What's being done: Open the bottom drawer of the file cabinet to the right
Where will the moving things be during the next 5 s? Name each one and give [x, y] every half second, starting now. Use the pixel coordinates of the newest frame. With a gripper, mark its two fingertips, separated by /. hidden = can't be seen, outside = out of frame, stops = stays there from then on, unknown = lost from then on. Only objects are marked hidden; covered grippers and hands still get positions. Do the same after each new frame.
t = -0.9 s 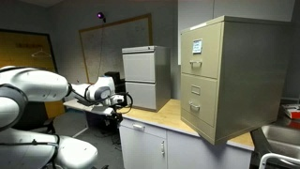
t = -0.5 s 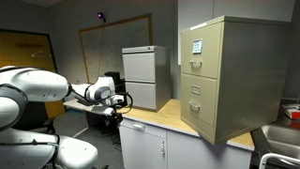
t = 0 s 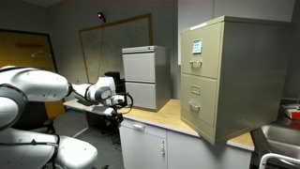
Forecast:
gripper: [120, 126]/[109, 124] [131, 124]/[122, 120] [149, 115]/[140, 109] [165, 99]/[156, 92] [179, 99]/[173, 89] [188, 104]/[185, 93] [197, 113]/[195, 101] [197, 114]/[196, 106] [196, 110]/[195, 108] [195, 110]/[194, 108] [189, 112]/[188, 110]

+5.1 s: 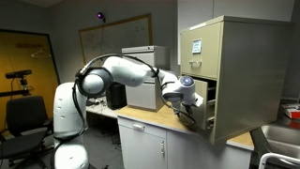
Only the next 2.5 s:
beige file cabinet drawer: [194, 102] [190, 104] [185, 106] [181, 108] stops
gripper: [188, 112]/[187, 111] [178, 115]/[177, 113] [166, 118]/[166, 117] [158, 124]/[156, 118] [157, 121]/[152, 111] [154, 120]/[149, 111]

